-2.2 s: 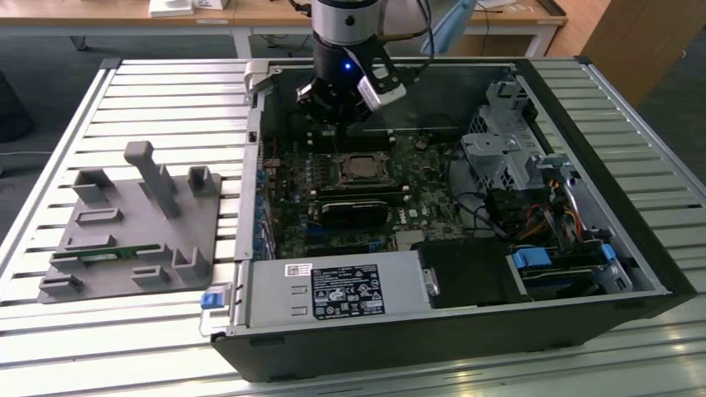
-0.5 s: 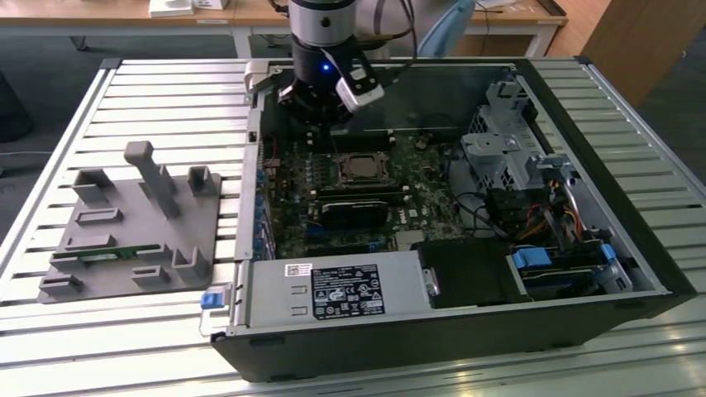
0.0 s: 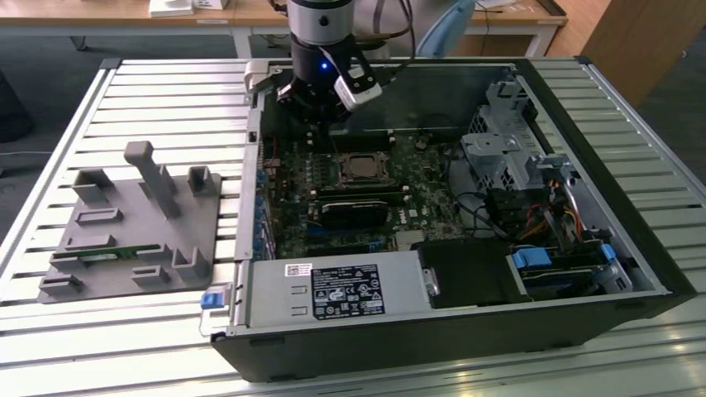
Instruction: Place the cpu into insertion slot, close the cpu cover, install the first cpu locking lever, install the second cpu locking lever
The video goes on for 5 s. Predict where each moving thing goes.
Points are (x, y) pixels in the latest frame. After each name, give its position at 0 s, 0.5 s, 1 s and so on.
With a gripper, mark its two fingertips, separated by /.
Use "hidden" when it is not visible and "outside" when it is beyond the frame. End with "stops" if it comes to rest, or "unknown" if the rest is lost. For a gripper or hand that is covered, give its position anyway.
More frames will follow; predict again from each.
first metal CPU locking lever: (333, 142) (333, 142) (333, 142) (335, 142) (341, 141) (357, 146) stops
gripper: (323, 147)/(322, 147) (322, 144)/(322, 144) (322, 142)/(321, 142) (326, 142)/(326, 142) (337, 141)/(337, 141) (351, 140)/(350, 140) (350, 139)/(350, 139) (351, 141)/(351, 141) (356, 144)/(356, 144) stops

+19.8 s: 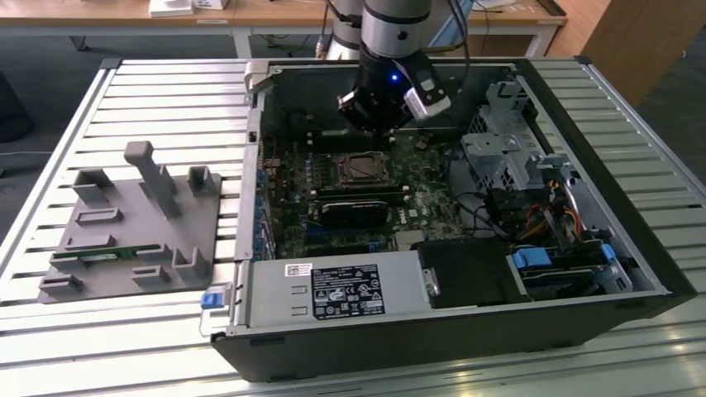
gripper: (373, 152)/(373, 152) (374, 158)/(374, 158) (375, 164)/(375, 164) (376, 170)/(375, 170) (376, 175)/(376, 175) (369, 178)/(369, 178) (358, 180)/(357, 180) (354, 183)/(354, 183) stops

